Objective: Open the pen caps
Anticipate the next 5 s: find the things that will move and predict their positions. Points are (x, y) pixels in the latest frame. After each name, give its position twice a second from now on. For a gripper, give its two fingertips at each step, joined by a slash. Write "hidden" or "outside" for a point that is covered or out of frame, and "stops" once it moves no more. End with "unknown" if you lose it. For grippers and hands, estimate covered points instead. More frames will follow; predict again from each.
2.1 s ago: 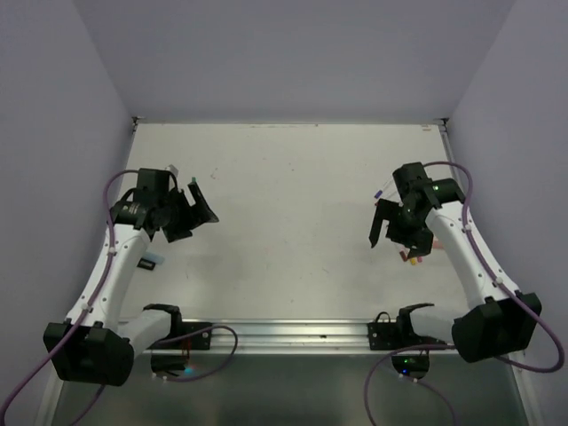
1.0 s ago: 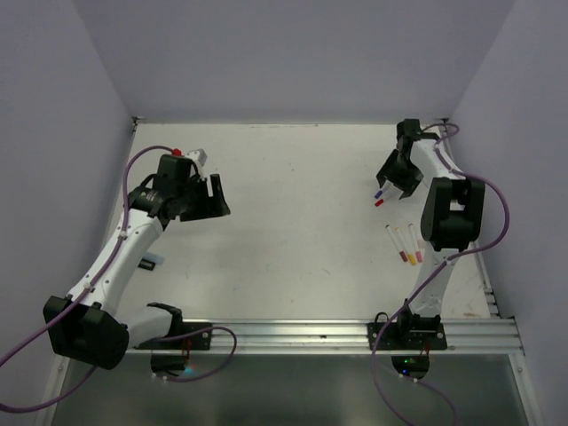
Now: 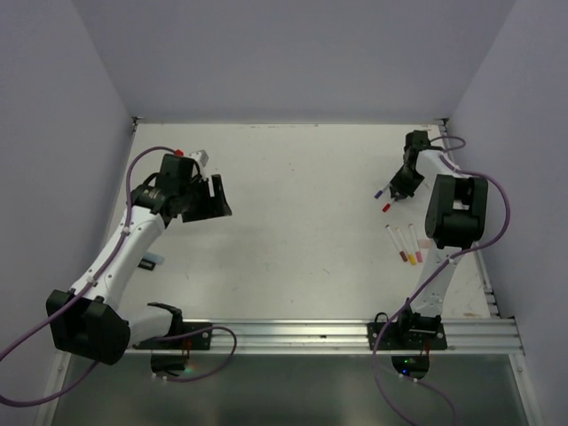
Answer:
white pen with red tip: (395, 198) (350, 196) (315, 196) (290, 197) (285, 196) (281, 196) (274, 185) (284, 166) (298, 178) (303, 201) (300, 202)
red pen cap: (386, 208) (347, 208) (313, 212) (288, 216) (283, 215) (279, 214) (277, 215) (285, 224) hidden hidden (258, 201)
robot's left gripper: (208, 216)/(230, 212) (239, 211)/(256, 207) (280, 210)/(289, 207) (284, 215)/(289, 213) (287, 218)/(289, 217) (283, 220)/(284, 219) (280, 212)/(280, 211) (286, 222)/(286, 222) (262, 199)/(262, 199) (259, 203)/(259, 203) (258, 201)/(259, 201)
robot's right gripper: (394, 198)/(396, 199) (382, 189)/(384, 191) (297, 213)/(300, 214) (288, 196)/(290, 198) (283, 194)/(285, 195) (283, 197)/(285, 198) (273, 186)/(274, 187) (280, 169)/(282, 170) (303, 184)/(305, 185) (302, 202)/(304, 202) (299, 201)/(301, 201)

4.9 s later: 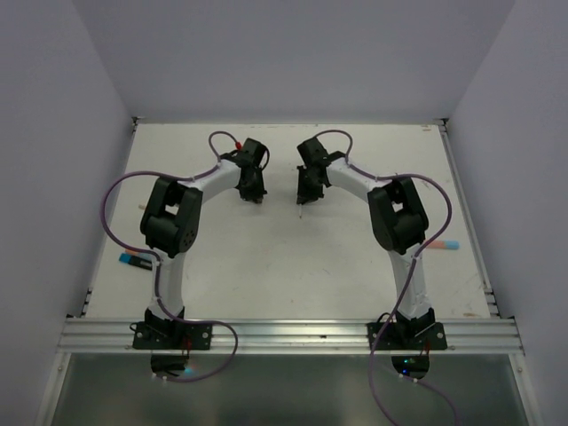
robot's left gripper: (258, 201)/(259, 201) (255, 202)/(262, 201) (242, 204)/(261, 202) (241, 197)/(262, 194) (241, 199)/(261, 196) (239, 204)/(260, 201) stops
robot's right gripper: (299, 202)/(302, 202) (297, 196)/(300, 197) (292, 192)/(307, 193) (303, 186)/(317, 187) (296, 191)/(307, 191) (297, 201)/(306, 199) (295, 205)/(298, 205) (290, 208)/(293, 208) (289, 206)/(305, 205) (368, 168)/(380, 174) (382, 175)/(392, 181)

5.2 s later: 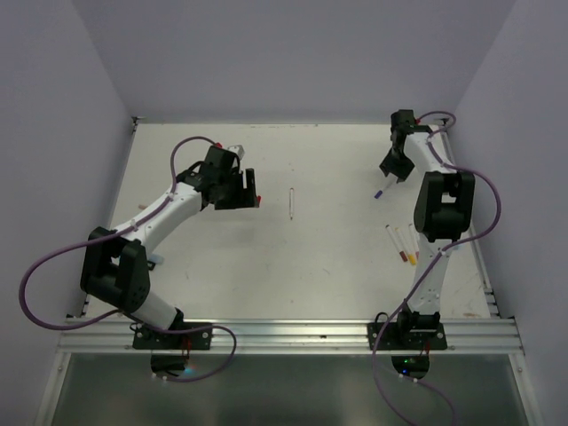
white pen with blue tip: (386, 185) (386, 185) (382, 186) (328, 179) (294, 183) (290, 180) (285, 180) (275, 175) (273, 174) (274, 176) (273, 180)
blue pen cap: (378, 193) (378, 193) (375, 195) (325, 192) (292, 197) (289, 196) (282, 196) (273, 192) (268, 191) (267, 193) (266, 196)
robot's left gripper: (236, 206)/(258, 204) (236, 206)/(257, 204) (254, 203)/(269, 202) (285, 196)/(292, 194) (286, 203)/(292, 200) (289, 200)/(292, 198) (286, 205)/(286, 205) (275, 196)/(275, 196) (274, 195)/(274, 195) (271, 218)/(271, 218) (269, 202)/(269, 202)
robot's right gripper: (388, 176)/(398, 181) (384, 185)/(389, 188) (382, 186)/(384, 187) (309, 179)/(311, 180) (291, 182)/(293, 184) (285, 180)/(287, 182) (286, 183)/(287, 184) (274, 172)/(275, 174) (277, 173)/(278, 175) (292, 164)/(292, 165) (280, 173)/(285, 177)

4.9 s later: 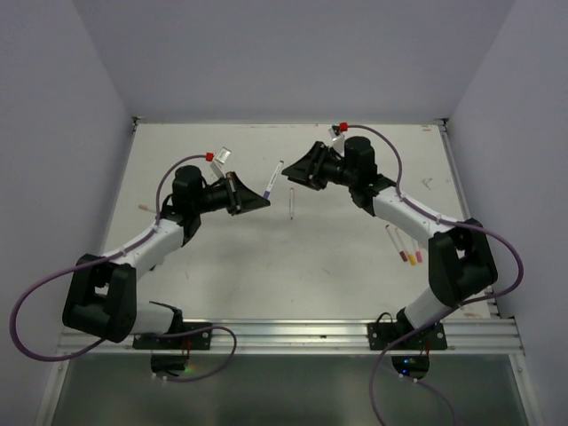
white pen with blue tip: (273, 179) (272, 179) (270, 178) (269, 177) (268, 176) (268, 179) (266, 184) (261, 177) (267, 170) (295, 157) (307, 174)
blue pen cap: (265, 196) (265, 195) (264, 194) (264, 193) (265, 194) (265, 197) (264, 201) (259, 195) (259, 188) (261, 211) hidden
robot's left gripper: (268, 202)/(269, 202) (269, 201)/(269, 201) (268, 200)/(268, 200) (268, 199)/(268, 199) (268, 202)/(270, 200) (268, 203)/(271, 201) (267, 202)/(269, 200) (264, 197)/(264, 197) (260, 191)/(260, 191) (264, 212)/(263, 212) (247, 188)/(247, 188)
robot's right gripper: (283, 172)/(288, 177) (268, 174)/(273, 178) (268, 179)/(273, 183) (263, 176)/(264, 177) (264, 179)/(265, 180) (264, 182)/(265, 183) (263, 185)/(263, 186) (259, 178)/(259, 178) (266, 172)/(266, 172) (294, 152)/(294, 153) (303, 163)/(304, 163)

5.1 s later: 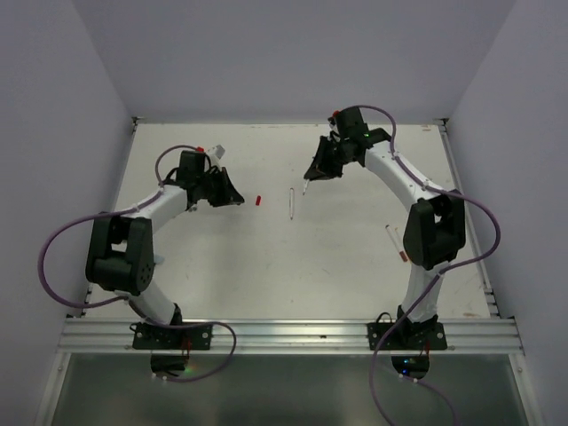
white pen with blue tip: (310, 178) (313, 198) (312, 203) (311, 202) (307, 202) (303, 205) stops
white pen with green tip: (194, 194) (194, 194) (194, 194) (194, 194) (194, 194) (194, 194) (194, 194) (194, 194) (194, 194) (195, 194) (211, 182)
robot's left gripper: (242, 200)/(242, 200) (242, 197)/(242, 196) (251, 198)/(251, 198) (249, 200)/(253, 200) (248, 199)/(255, 199) (242, 189)/(256, 188) (226, 190)/(241, 187) (207, 191)/(223, 186) (186, 189)/(199, 185) (191, 196)/(198, 194) (209, 185)/(209, 185)
robot's right gripper: (307, 177)/(308, 178) (312, 199)/(313, 199) (311, 204)/(313, 204) (309, 202)/(310, 202) (305, 201)/(306, 202) (301, 206)/(302, 206) (299, 205)/(304, 206) (295, 201)/(307, 203) (301, 191)/(314, 192) (308, 198)/(320, 199) (310, 195)/(323, 196)

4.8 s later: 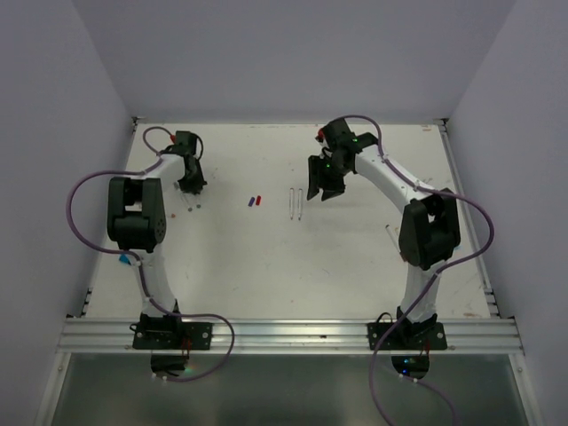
white pen with green tip: (195, 193) (231, 169) (250, 167) (265, 170) (265, 177) (267, 181) (267, 184) (268, 188) (287, 205) (315, 200) (311, 203)
green pen cap: hidden (233, 147) (246, 149) (262, 151) (262, 159) (262, 164) (263, 166) (260, 165) (249, 168) (241, 186) (239, 196)
robot's left gripper: (198, 192)/(198, 192) (227, 162)/(227, 162) (269, 168)/(269, 168) (269, 169)/(269, 169) (267, 171)/(270, 163) (263, 167)/(265, 161) (265, 166)/(265, 163) (264, 160)/(264, 159) (249, 164)/(251, 162) (241, 187)/(243, 186) (238, 202)/(240, 202)
robot's right gripper: (309, 198)/(322, 198) (293, 189)/(306, 191) (263, 185)/(272, 190) (263, 178)/(266, 180) (262, 184)/(263, 185) (263, 189)/(264, 190) (263, 194)/(264, 195) (262, 189)/(264, 190) (285, 218)/(288, 217) (312, 207)/(314, 207) (308, 213)/(310, 213)

